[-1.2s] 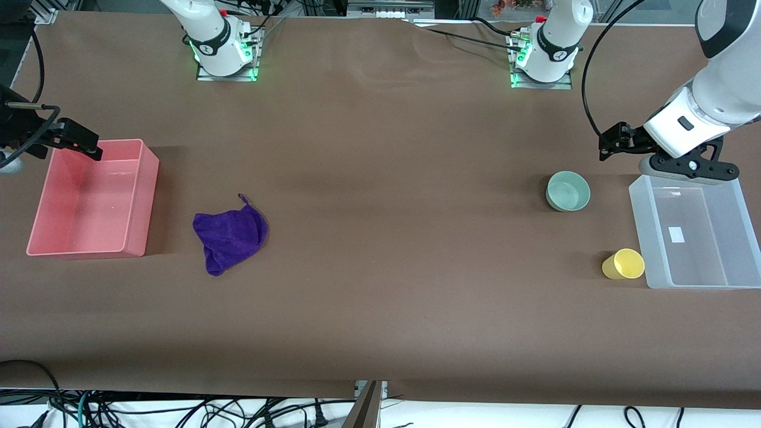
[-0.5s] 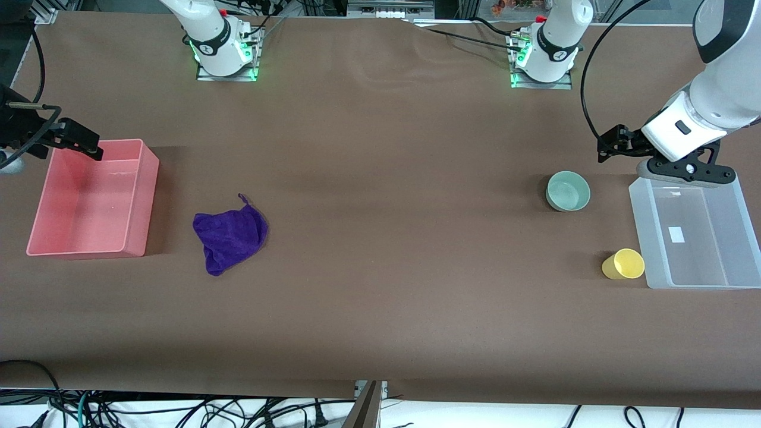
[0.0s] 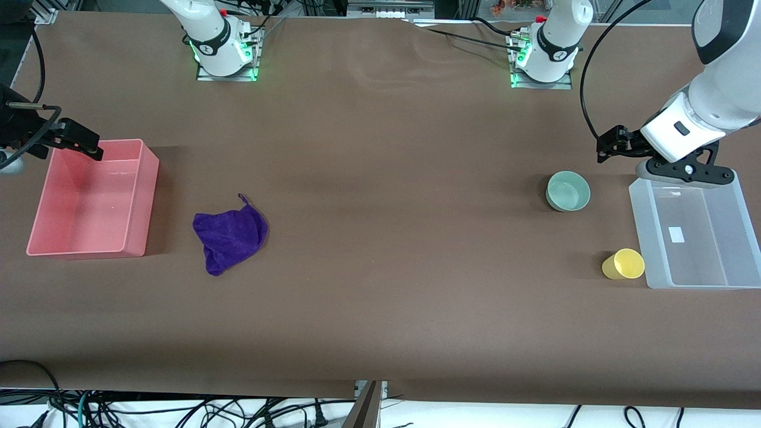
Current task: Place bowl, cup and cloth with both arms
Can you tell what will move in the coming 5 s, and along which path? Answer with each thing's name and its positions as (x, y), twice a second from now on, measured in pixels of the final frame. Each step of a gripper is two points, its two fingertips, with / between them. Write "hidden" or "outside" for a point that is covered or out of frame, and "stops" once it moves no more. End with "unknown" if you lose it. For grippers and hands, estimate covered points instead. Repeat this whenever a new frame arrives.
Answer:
purple cloth: (231, 237) (231, 237) (231, 237) (231, 237) (231, 237) (231, 237) (228, 237) (174, 231) (84, 180) (82, 172) (110, 180)
pale green bowl: (568, 191) (568, 191) (568, 191) (568, 191) (568, 192) (571, 197) (616, 193) (689, 190) (691, 211) (690, 219) (688, 221)
robot's left gripper: (601, 159)/(645, 165) (592, 170)/(635, 177) (594, 183)/(635, 187) (581, 197)/(610, 198) (573, 198)/(588, 198) (582, 202)/(583, 202) (636, 200)/(637, 201) (712, 199)/(713, 200) (715, 222)/(716, 223) (709, 227)/(728, 235) (677, 236)/(712, 257)
robot's right gripper: (48, 154)/(99, 156) (50, 155)/(100, 157) (91, 174)/(136, 175) (164, 212)/(200, 210) (204, 223)/(235, 220) (216, 227)/(241, 225) (220, 233)/(222, 233) (140, 215)/(141, 214) (31, 159)/(32, 159) (46, 163)/(46, 163) (77, 168)/(84, 167)

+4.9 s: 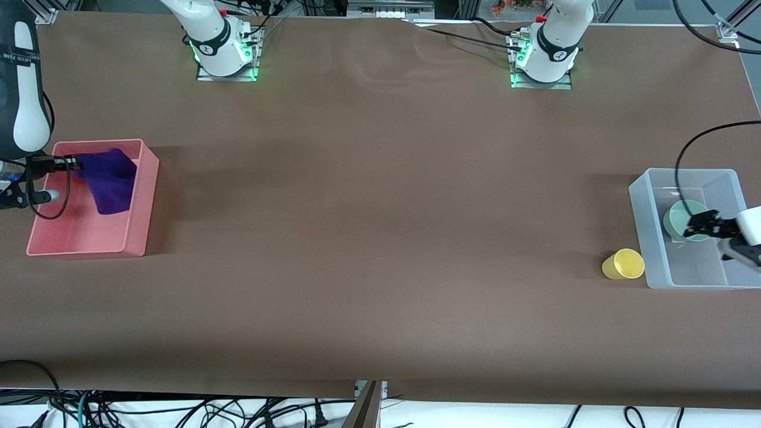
yellow cup: (623, 264) (623, 264) (623, 264) (624, 264) (640, 249) (661, 231) (678, 220) (691, 211) (693, 212) hidden hidden
robot's left gripper: (685, 234)/(721, 255) (630, 243)/(658, 265) (623, 257)/(645, 279) (630, 270)/(635, 275) (641, 263)/(642, 264) (707, 229)/(708, 230) (713, 215)/(714, 216) (704, 211)/(720, 225) (708, 220)/(744, 248) (633, 205)/(674, 228) (616, 180)/(660, 201)
robot's right gripper: (77, 167)/(81, 166) (42, 173)/(74, 167) outside/(44, 182) outside/(49, 176) (27, 156)/(75, 155) (35, 153)/(85, 155) stops

